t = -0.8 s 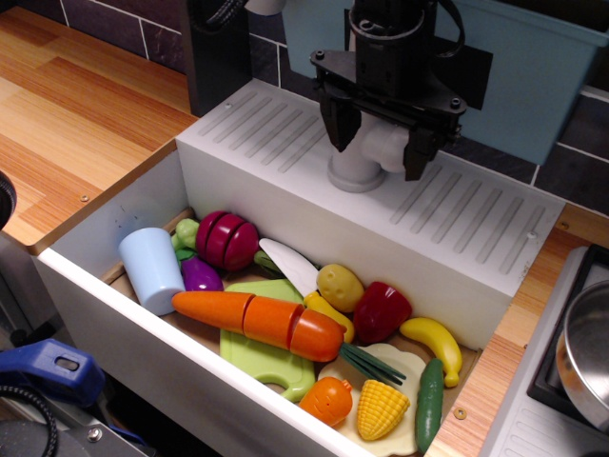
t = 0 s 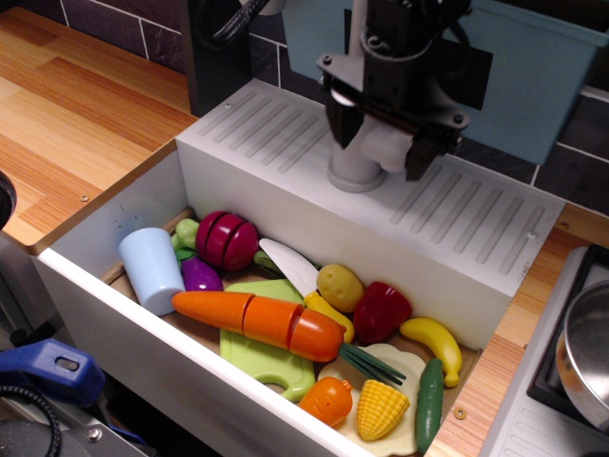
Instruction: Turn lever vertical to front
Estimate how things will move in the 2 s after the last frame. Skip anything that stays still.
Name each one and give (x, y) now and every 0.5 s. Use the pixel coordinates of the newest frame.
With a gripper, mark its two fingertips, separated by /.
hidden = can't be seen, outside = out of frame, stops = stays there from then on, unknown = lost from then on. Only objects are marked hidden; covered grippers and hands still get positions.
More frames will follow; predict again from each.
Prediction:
black robot gripper: (344, 149)/(411, 181) (366, 123)/(432, 153) (384, 113)/(440, 136) (396, 123)/(430, 134) (388, 153)/(412, 158)

